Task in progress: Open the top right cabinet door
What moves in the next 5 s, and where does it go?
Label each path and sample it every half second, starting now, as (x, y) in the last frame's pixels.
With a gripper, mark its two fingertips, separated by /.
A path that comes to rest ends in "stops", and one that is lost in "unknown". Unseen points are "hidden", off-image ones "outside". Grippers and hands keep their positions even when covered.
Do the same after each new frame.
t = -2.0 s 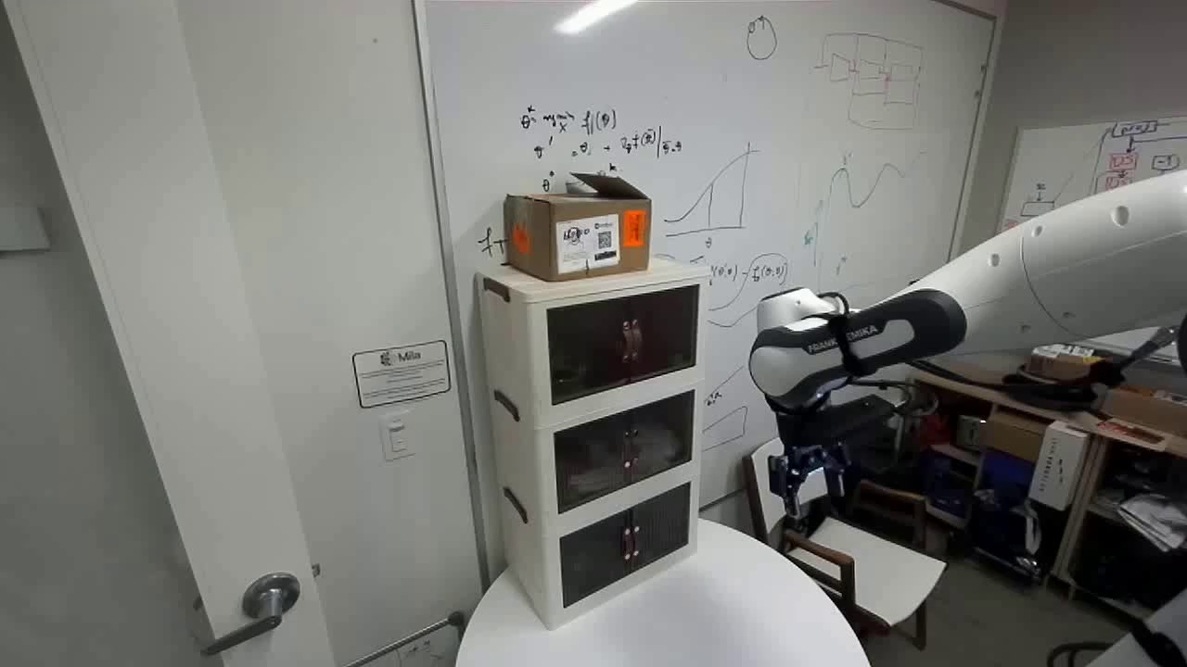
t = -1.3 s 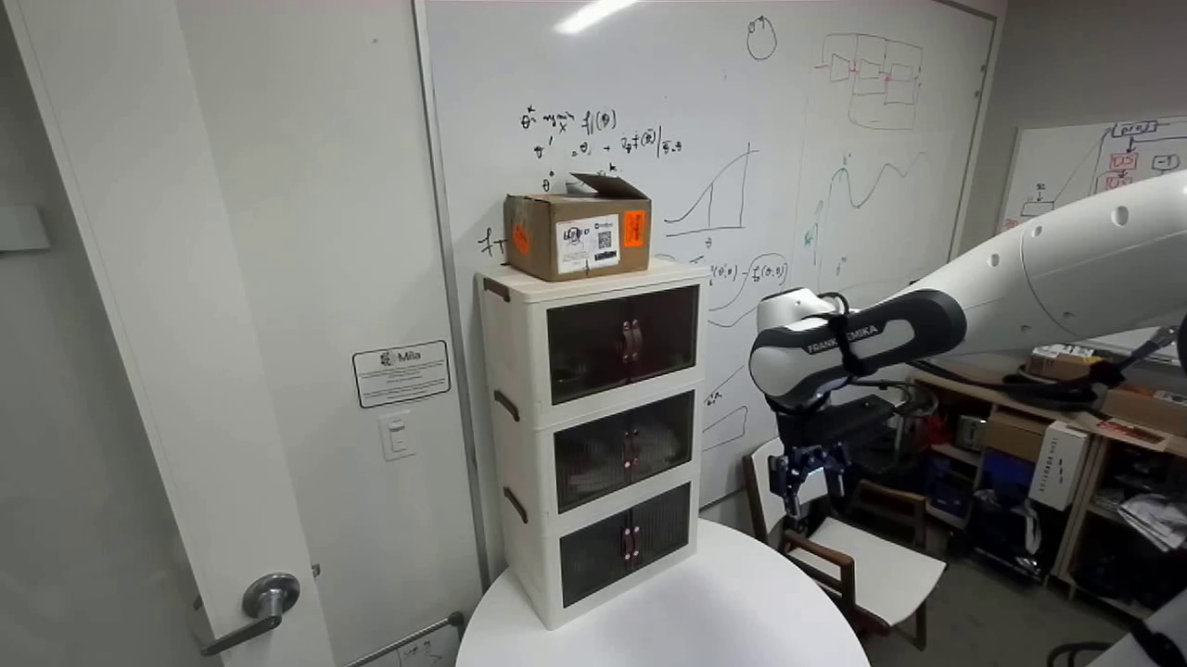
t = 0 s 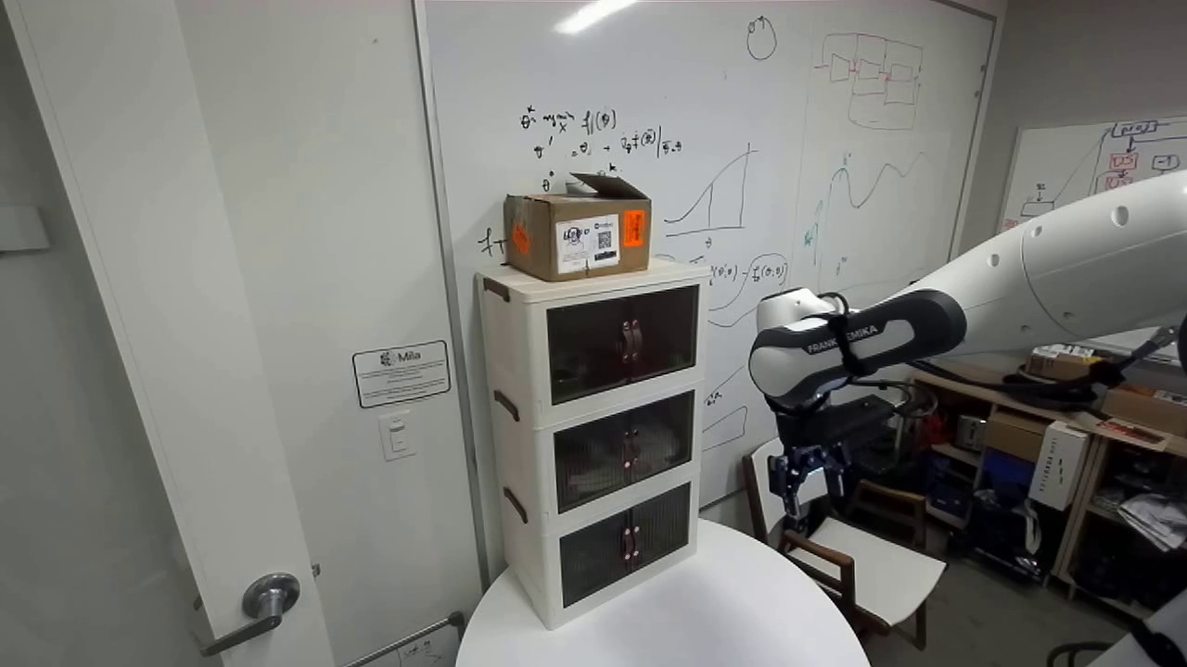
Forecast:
gripper: (836, 493)/(797, 514) (798, 491)/(758, 510) (753, 484)/(717, 493) (732, 464)/(710, 466) (709, 438)/(701, 435) (702, 439)/(700, 432) (681, 409)/(685, 400) (658, 366)/(665, 368) (658, 354)/(664, 359) (659, 343)/(663, 348) (653, 343)/(654, 349)

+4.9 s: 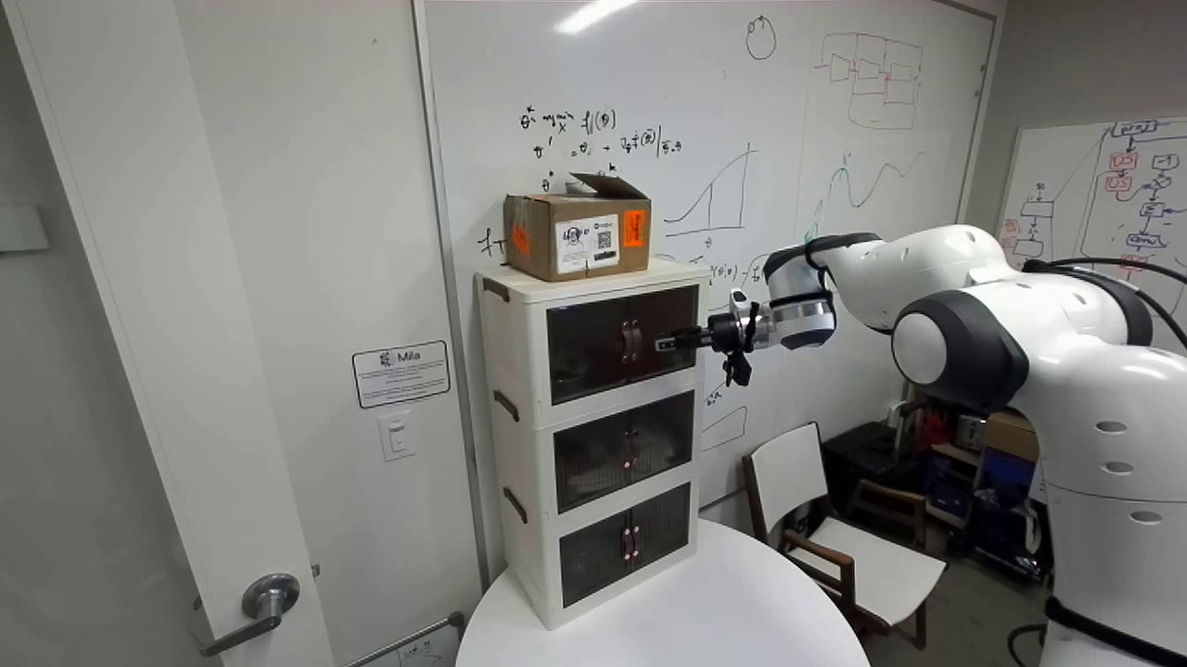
gripper: (653, 343)/(655, 349) (651, 342)/(648, 349) (639, 342)/(637, 350) (640, 342)/(636, 349) (641, 346)/(636, 353) (636, 347)/(635, 353) (637, 346)/(636, 347) (638, 347)/(638, 347) (643, 346)/(643, 347) (657, 348)/(657, 348) (677, 350)/(677, 350)

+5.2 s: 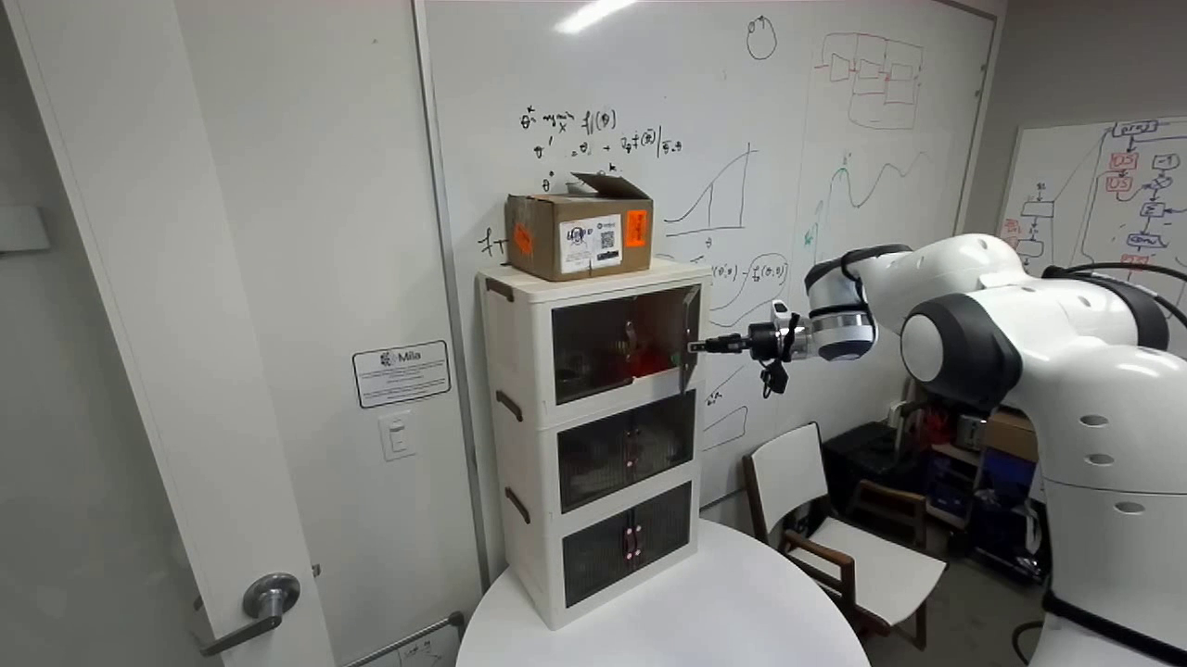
gripper: (687, 350)/(687, 351) (712, 348)/(711, 351) (729, 338)/(725, 341) (749, 318)/(742, 318) (758, 304)/(748, 299) (749, 297)/(728, 296) (753, 307)/(727, 304) (735, 315)/(705, 310) (734, 311)/(699, 309) (746, 311)/(708, 311) (746, 320)/(707, 320)

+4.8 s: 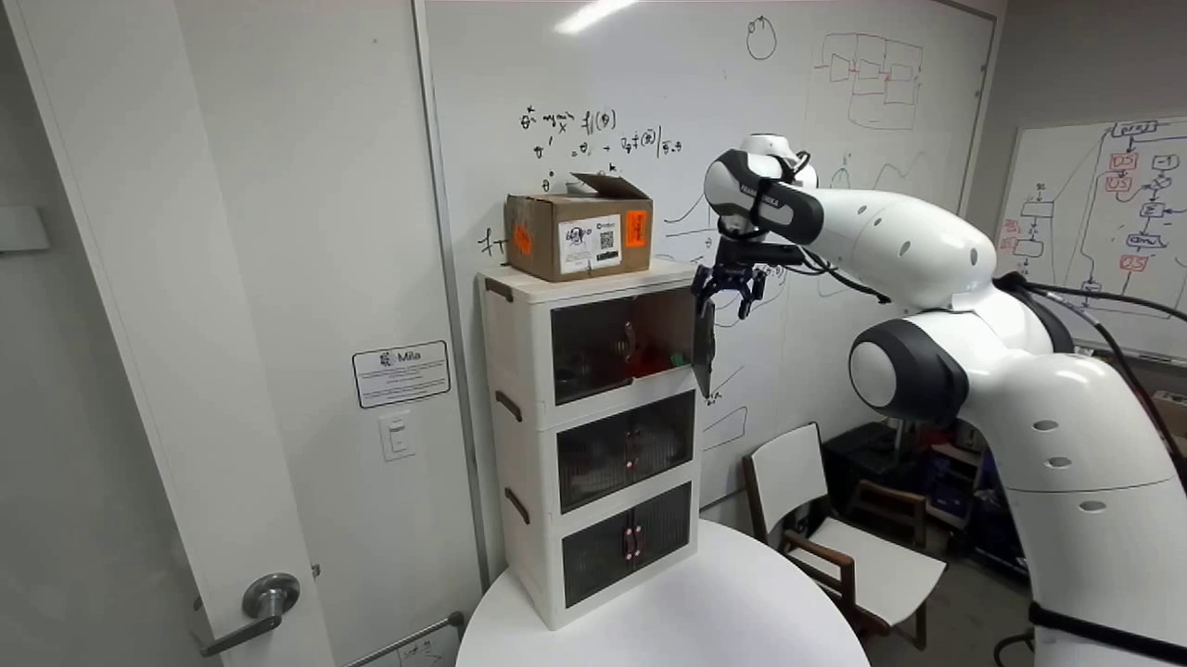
dark translucent cabinet door: (705, 341) (718, 340) (727, 338) stops
gripper: (742, 318)/(704, 317) (765, 319)/(726, 321) (791, 317)/(759, 324) (783, 309)/(763, 322) (782, 265)/(763, 281) (774, 214)/(756, 226) (733, 232)/(721, 240) (696, 281)/(690, 283) (690, 302)/(679, 311) (686, 303)/(674, 315) (676, 298)/(656, 312)

